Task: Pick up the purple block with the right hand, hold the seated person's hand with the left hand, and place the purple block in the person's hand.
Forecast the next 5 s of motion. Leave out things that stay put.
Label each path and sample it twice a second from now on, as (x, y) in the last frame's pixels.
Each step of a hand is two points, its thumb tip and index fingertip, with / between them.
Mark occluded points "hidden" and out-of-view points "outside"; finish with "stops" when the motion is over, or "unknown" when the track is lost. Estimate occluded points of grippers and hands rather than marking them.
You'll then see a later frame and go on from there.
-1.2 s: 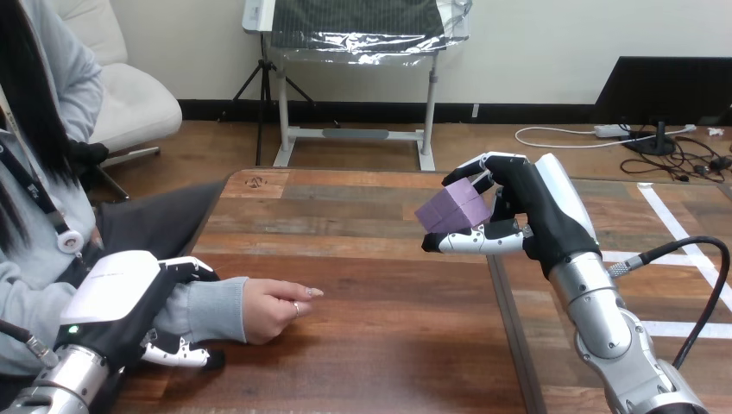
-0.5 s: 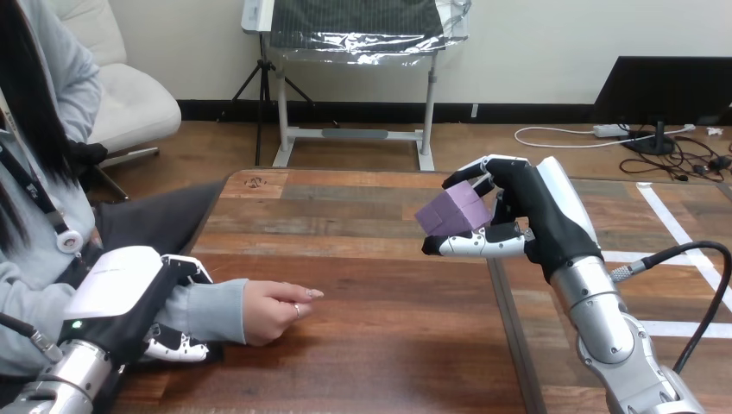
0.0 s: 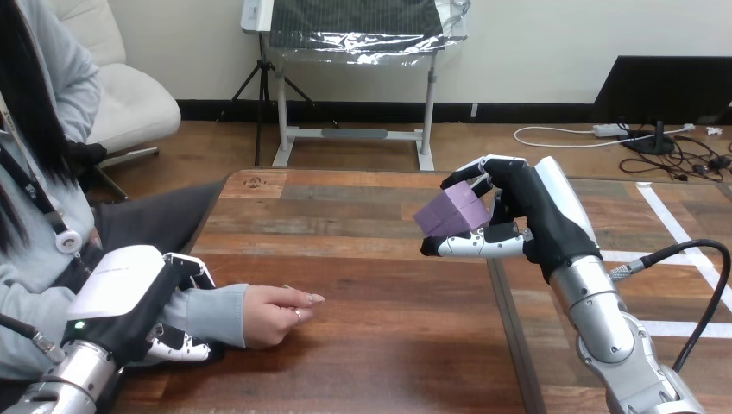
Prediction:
purple block: (452, 214) (451, 215) (448, 216) (438, 225) (439, 229) (437, 232) (419, 239) (401, 242) (384, 246) (367, 249) (367, 253)
left robot hand: (221, 351)/(215, 292) (224, 353)/(218, 294) (225, 357)/(221, 296) (228, 360)/(222, 300) (230, 365)/(223, 302) (237, 363)/(229, 300) (252, 351)/(244, 287) (261, 345)/(253, 279) (270, 339)/(262, 272) (279, 333)/(271, 264) (284, 333)/(276, 265)
right robot hand: (423, 247)/(441, 185) (422, 248)/(440, 186) (420, 249)/(438, 189) (411, 256)/(429, 197) (412, 261)/(430, 201) (408, 264)/(427, 205) (392, 272)/(409, 213) (374, 276)/(391, 215) (356, 280)/(373, 217) (339, 284)/(355, 220) (337, 286)/(357, 222)
person's hand: (323, 298)/(303, 311) (320, 297)/(301, 312) (320, 301)/(303, 315) (320, 303)/(309, 319) (321, 301)/(333, 324) (324, 284)/(361, 348) (339, 270)/(384, 348) (343, 255)/(392, 343) (347, 240)/(400, 339) (351, 225)/(408, 334) (354, 226)/(411, 334)

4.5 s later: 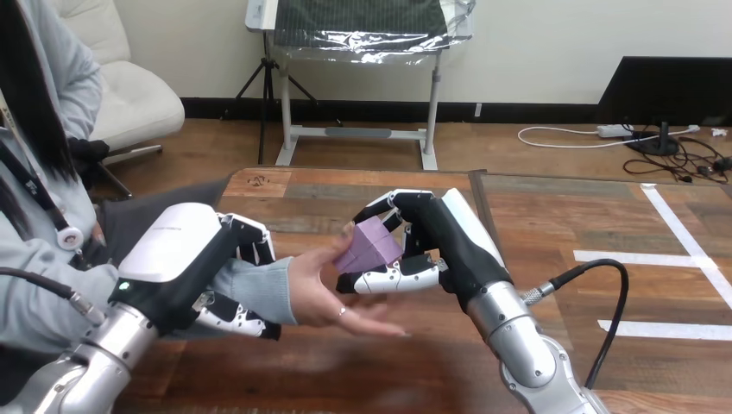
purple block: (367, 249) (367, 253) (367, 257) (367, 260) (369, 261) (370, 261) (370, 261) (372, 256) (375, 246) (379, 234) (378, 233)
left robot hand: (279, 333)/(271, 264) (284, 333)/(276, 265) (289, 334)/(280, 265) (293, 334)/(284, 265) (296, 334)/(287, 265) (296, 332)/(288, 263) (297, 329)/(291, 259) (302, 320)/(301, 248) (310, 307)/(315, 227) (322, 298)/(327, 194) (332, 296)/(324, 162)
right robot hand: (339, 284)/(355, 220) (337, 286)/(357, 222) (335, 289)/(360, 224) (334, 291)/(363, 226) (336, 291)/(366, 226) (336, 290)/(367, 226) (335, 287)/(370, 225) (336, 275)/(374, 224) (336, 261)/(378, 216) (337, 248)/(378, 195) (338, 243)/(376, 174)
person's hand: (351, 225)/(408, 334) (354, 226)/(411, 334) (357, 227)/(413, 335) (360, 228)/(416, 335) (363, 228)/(419, 336) (365, 226)/(420, 335) (368, 224)/(423, 333) (374, 218)/(423, 330) (378, 207)/(423, 321) (376, 193)/(422, 310) (375, 191)/(419, 311)

